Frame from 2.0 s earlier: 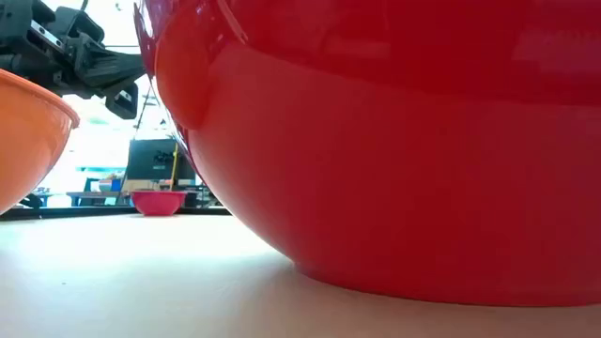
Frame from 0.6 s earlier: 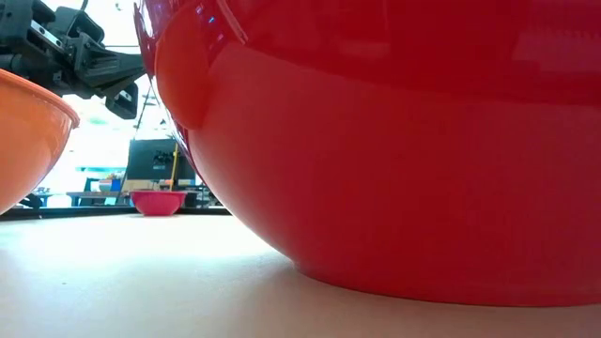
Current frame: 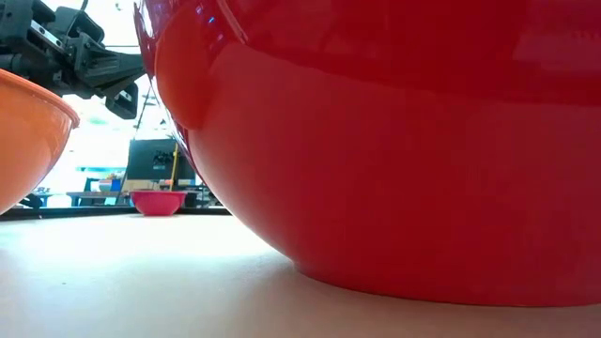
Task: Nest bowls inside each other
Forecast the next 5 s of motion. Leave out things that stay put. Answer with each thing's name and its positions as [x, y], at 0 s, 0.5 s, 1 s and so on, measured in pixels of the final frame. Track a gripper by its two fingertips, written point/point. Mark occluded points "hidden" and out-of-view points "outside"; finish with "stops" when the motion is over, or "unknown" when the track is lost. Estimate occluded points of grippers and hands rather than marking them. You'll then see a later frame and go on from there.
orange bowl: [17, 141] [17, 141] [17, 141] [17, 141] [17, 141] [18, 141] [19, 142] [21, 143] [50, 78] hidden hidden
large red bowl: [413, 133] [413, 133] [413, 133] [413, 133] [413, 133] [413, 133] [413, 133] [413, 133] [413, 133] [403, 122] [401, 126]
black robot gripper: [156, 66]/[156, 59] [156, 66]/[156, 59] [158, 67]/[158, 60] [159, 68]/[159, 61] [151, 40]/[149, 33] [130, 58]/[126, 40] [103, 110]/[97, 75] [76, 162]/[68, 109] [74, 90]/[69, 61] [141, 38]/[138, 25] [203, 43]/[203, 34]

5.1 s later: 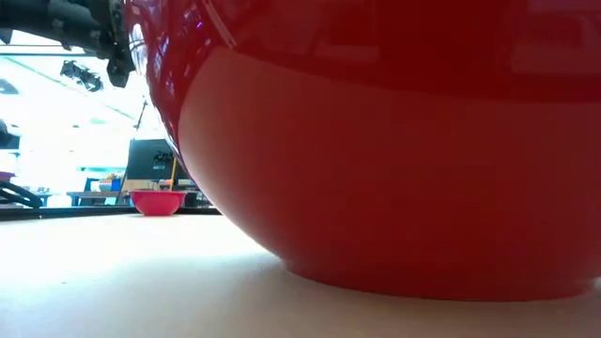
black robot gripper: [211, 52]/[212, 43] [225, 98]/[227, 90] [222, 133]/[226, 125] [213, 152]/[216, 144] [225, 151]/[230, 143] [233, 152]/[238, 145] [229, 164]/[235, 157] [224, 180]/[230, 173] stops

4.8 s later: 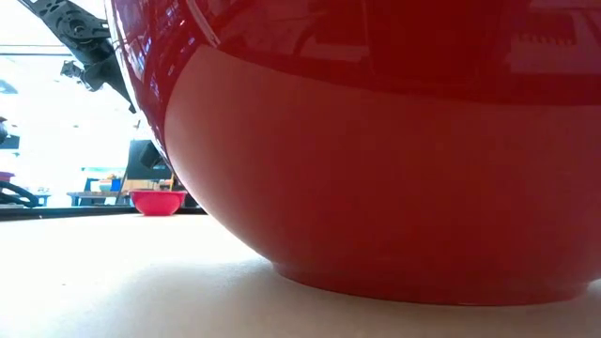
black robot gripper: [224, 183]/[229, 177] [224, 183]/[229, 177] [224, 183]/[229, 177] [224, 184]/[229, 177] [223, 185]/[228, 178] [220, 185]/[226, 179] [216, 185]/[229, 175] [215, 179]/[249, 153] [215, 164]/[251, 133] [209, 166]/[245, 135] [195, 174]/[232, 149]

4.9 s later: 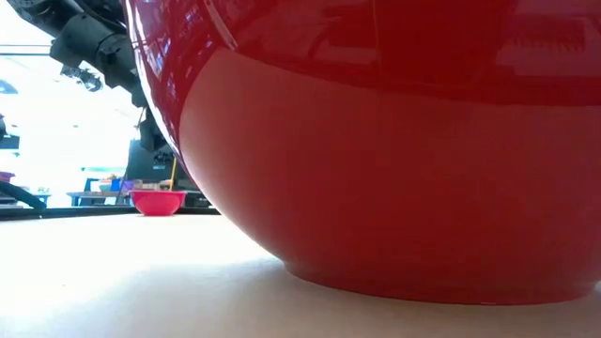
black robot gripper: [197, 174]/[235, 147] [188, 177]/[223, 157] [180, 180]/[211, 168] [171, 185]/[197, 178] [162, 201]/[176, 192] outside outside outside outside outside outside

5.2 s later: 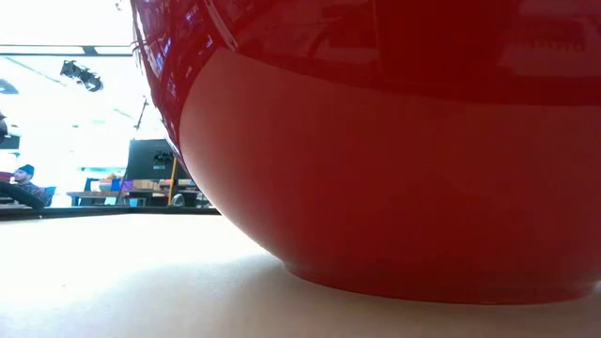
black robot gripper: outside outside outside outside outside [202, 14]/[197, 0] [182, 46]/[180, 24] [167, 69]/[166, 55] [151, 56]/[150, 49] [152, 80]/[152, 72] [151, 84]/[151, 75]

